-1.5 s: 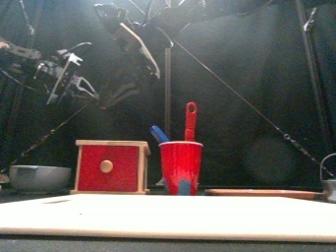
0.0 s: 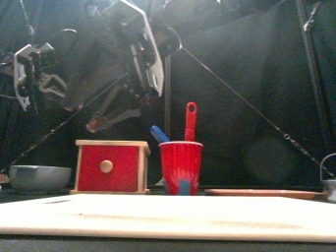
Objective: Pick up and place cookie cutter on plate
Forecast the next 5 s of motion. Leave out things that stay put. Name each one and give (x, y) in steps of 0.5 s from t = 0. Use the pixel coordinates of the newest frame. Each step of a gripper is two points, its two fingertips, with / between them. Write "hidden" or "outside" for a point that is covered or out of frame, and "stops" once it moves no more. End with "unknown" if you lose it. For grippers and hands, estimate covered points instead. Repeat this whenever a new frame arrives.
robot's left gripper: (79, 108)/(80, 100) (79, 111)/(81, 104) (79, 111)/(80, 104) (77, 115)/(78, 108) (76, 116)/(77, 109) (74, 119)/(76, 112) (71, 122)/(72, 116) stops
robot's right gripper: (65, 84)/(90, 114) outside/(35, 112) outside/(10, 133) outside outside outside/(32, 117) (71, 82)/(99, 105) (166, 104)/(172, 113) (240, 109)/(244, 116) (318, 129)/(324, 137) outside

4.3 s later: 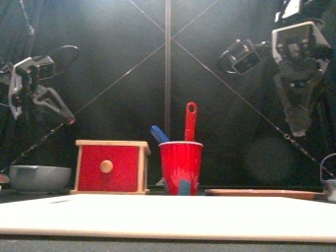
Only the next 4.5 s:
metal cookie cutter with handle: (334, 183) (334, 183) (334, 183) (326, 182) (321, 182) (320, 182) (295, 169) (268, 162) (257, 172) (258, 179)
robot's right gripper: (291, 117)/(296, 126) outside outside (330, 149)/(334, 155) (310, 132)/(319, 140) (318, 152)/(327, 159) (306, 154)/(312, 159) (261, 139)/(270, 143) (248, 157)/(260, 161) (240, 136)/(256, 144)

